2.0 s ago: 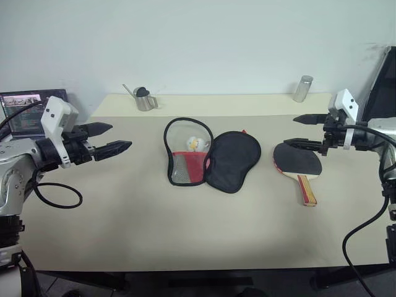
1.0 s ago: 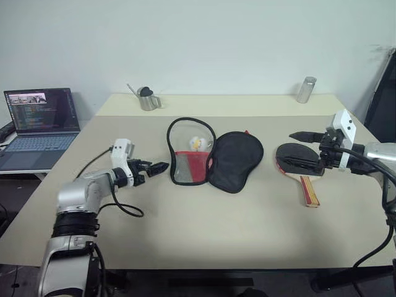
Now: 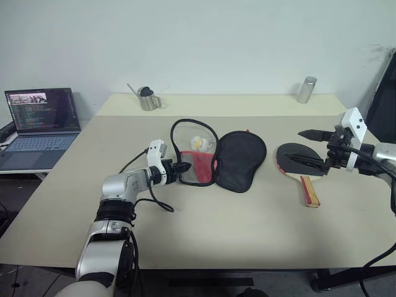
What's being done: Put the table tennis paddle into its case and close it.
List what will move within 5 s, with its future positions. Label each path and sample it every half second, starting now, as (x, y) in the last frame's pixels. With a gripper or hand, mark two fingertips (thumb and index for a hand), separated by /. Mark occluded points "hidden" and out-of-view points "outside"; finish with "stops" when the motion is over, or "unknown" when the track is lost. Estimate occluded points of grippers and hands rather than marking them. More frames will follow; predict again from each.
black table tennis paddle: (302, 166) (304, 168) (305, 168) (305, 168) (305, 167) (306, 168) (296, 165) (287, 163) (286, 142) (262, 123) (235, 131)
black and red paddle case: (218, 157) (222, 148) (222, 140) (223, 144) (223, 146) (224, 146) (215, 146) (208, 147) stops
white plush zipper charm: (199, 145) (202, 144) (204, 142) (205, 142) (204, 143) (206, 143) (198, 144) (191, 145) stops
left gripper: (187, 167)/(192, 165) (192, 157)/(194, 155) (199, 152)/(202, 150) (198, 154)/(206, 152) (187, 152)/(202, 155) (168, 156)/(182, 171) (181, 147)/(193, 166) (185, 143)/(196, 164) (172, 137)/(184, 157) (163, 139)/(179, 157) (161, 145)/(177, 163)
right gripper: (298, 134)/(284, 155) (299, 132)/(286, 154) (299, 134)/(287, 155) (306, 139)/(293, 159) (321, 150)/(304, 163) (335, 184)/(316, 182) (313, 183)/(295, 182) (297, 177)/(286, 177) (293, 157)/(285, 156) (269, 140)/(261, 139) (243, 148)/(236, 148)

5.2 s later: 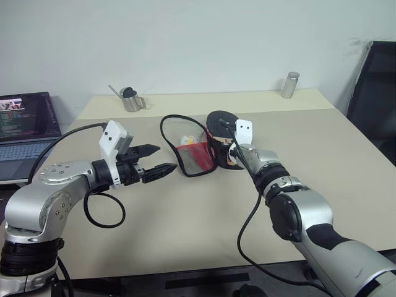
black table tennis paddle: (225, 134) (227, 137) (230, 140) (234, 141) (233, 141) (233, 141) (233, 141) (234, 141) (232, 142) (226, 142) (225, 142)
black and red paddle case: (207, 145) (207, 145) (209, 144) (212, 144) (216, 144) (225, 143) (232, 143) (233, 143) (231, 144) (226, 144) (225, 144)
left gripper: (160, 148)/(177, 165) (160, 146)/(177, 163) (151, 144)/(170, 158) (132, 143)/(153, 149) (168, 149)/(184, 152) (211, 148)/(220, 151) (237, 145)/(241, 148) (197, 143)/(201, 144) (184, 160)/(187, 162) stops
right gripper: (233, 151)/(226, 151) (236, 152)/(224, 152) (246, 142)/(229, 142) (267, 116)/(246, 116) (258, 126)/(241, 131) (261, 125)/(243, 132) (264, 127)/(249, 134) (265, 143)/(262, 146) (254, 156)/(251, 159) (244, 155)/(241, 157) (236, 159)/(231, 155)

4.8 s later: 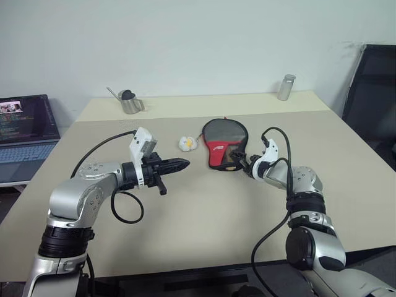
black table tennis paddle: (226, 142) (225, 142) (227, 142) (232, 166) (230, 185) (231, 194) (229, 197) stops
black and red paddle case: (225, 144) (224, 144) (226, 144) (231, 170) (229, 191) (230, 200) (228, 203) stops
white plush zipper charm: (188, 144) (187, 144) (189, 144) (194, 145) (196, 152) (198, 158) stops
left gripper: (187, 161)/(190, 163) (186, 159)/(189, 161) (186, 157)/(189, 159) (187, 159)/(191, 161) (192, 160)/(195, 161) (191, 160)/(194, 161) (188, 151)/(191, 153) (187, 142)/(190, 144) (199, 151)/(201, 153) (199, 158)/(202, 160) (197, 158)/(207, 165)
right gripper: (235, 157)/(230, 153) (236, 161)/(233, 158) (240, 155)/(236, 159) (246, 181)/(243, 181) (247, 203)/(243, 201) (248, 210)/(244, 209) (268, 200)/(256, 201) (278, 176)/(263, 183) (234, 176)/(222, 181) (232, 179)/(219, 185) (231, 180)/(218, 185)

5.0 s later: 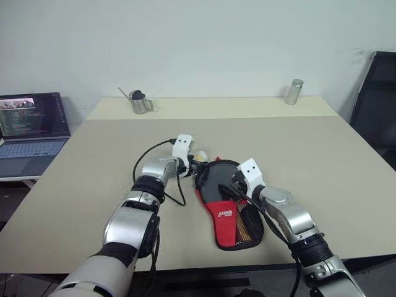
white plush zipper charm: (199, 160) (200, 155) (207, 146) hidden (238, 150) (247, 155) (247, 158) hidden (234, 155) (232, 153) (222, 151)
white round device with black dots: hidden hidden hidden (6, 119) (25, 135) (33, 151) (23, 160) hidden hidden hidden hidden
left gripper: (197, 158)/(207, 165) (203, 155)/(206, 158) (209, 147)/(211, 149) (219, 148)/(222, 149) (236, 151)/(239, 153) (245, 156)/(248, 158) (244, 157)/(247, 159) (242, 153)/(246, 156) (234, 149)/(244, 153) (211, 151)/(220, 168) (223, 171)/(237, 187)
right gripper: (231, 180)/(218, 185) (231, 182)/(217, 188) (228, 187)/(212, 197) (224, 193)/(208, 208) (224, 199)/(207, 213) (224, 200)/(207, 216) (226, 198)/(210, 213) (231, 192)/(217, 207) (239, 195)/(229, 215) (256, 184)/(248, 204) (271, 147)/(256, 158)
human hand: outside outside outside outside (24, 152)/(35, 122) (29, 168)/(51, 138) (18, 175)/(48, 145) outside outside outside outside

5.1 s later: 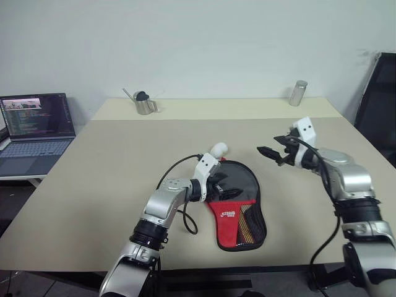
black table tennis paddle: (234, 199) (231, 199) (230, 199) (230, 199) (229, 199) (229, 199) (230, 199) (229, 199) (227, 204) (226, 218) (226, 218)
black and red paddle case: (233, 205) (231, 205) (230, 205) (230, 205) (229, 205) (229, 205) (230, 205) (229, 205) (227, 211) (226, 227) (226, 227)
white plush zipper charm: (219, 150) (217, 152) (216, 152) (215, 151) (214, 151) (214, 150) (214, 150) (214, 150) (214, 152) (212, 159) (212, 158)
left gripper: (228, 176)/(243, 191) (222, 176)/(239, 189) (214, 180)/(231, 191) (208, 166)/(223, 179) (202, 162)/(215, 178) (193, 167)/(205, 184) (188, 167)/(200, 185) (187, 167)/(199, 184) (185, 165)/(197, 183) (184, 165)/(197, 182) (197, 170)/(208, 188)
right gripper: (273, 138)/(257, 148) (251, 143)/(235, 144) (230, 163)/(218, 161) (244, 154)/(229, 153) (255, 154)/(241, 153) (249, 158)/(241, 165) (242, 162)/(233, 171) (239, 166)/(227, 171) (240, 170)/(236, 173) (240, 180)/(235, 182) (242, 172)/(232, 177)

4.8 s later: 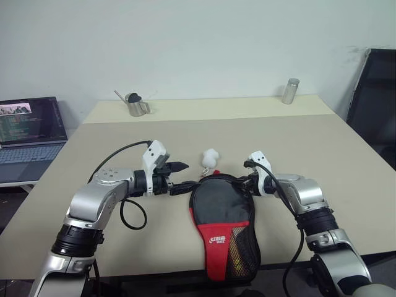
black table tennis paddle: (225, 218) (228, 218) (228, 218) (227, 218) (226, 218) (228, 217) (234, 214) (235, 214) (236, 215) (237, 215) (235, 219)
black and red paddle case: (225, 227) (228, 227) (228, 226) (227, 226) (226, 226) (228, 225) (234, 222) (235, 222) (236, 222) (237, 223) (234, 226)
white plush zipper charm: (210, 158) (214, 158) (213, 158) (212, 158) (209, 158) (223, 155) (258, 152) (268, 172) (278, 191) (287, 219) (284, 244)
left gripper: (189, 166)/(201, 183) (209, 175)/(219, 194) (210, 185)/(224, 201) (208, 186)/(223, 202) (207, 187)/(222, 202) (208, 187)/(223, 202) (212, 187)/(227, 202) (214, 187)/(228, 202) (215, 186)/(229, 202) (216, 186)/(229, 202) (218, 185)/(232, 202)
right gripper: (239, 179)/(232, 182) (246, 162)/(232, 169) (232, 149)/(217, 150) (222, 158)/(208, 161) (213, 157)/(205, 160) (224, 155)/(219, 157) (258, 152)/(253, 153) (271, 171)/(267, 174) (284, 190)/(281, 195) (295, 217)/(292, 224) (295, 244)/(291, 253)

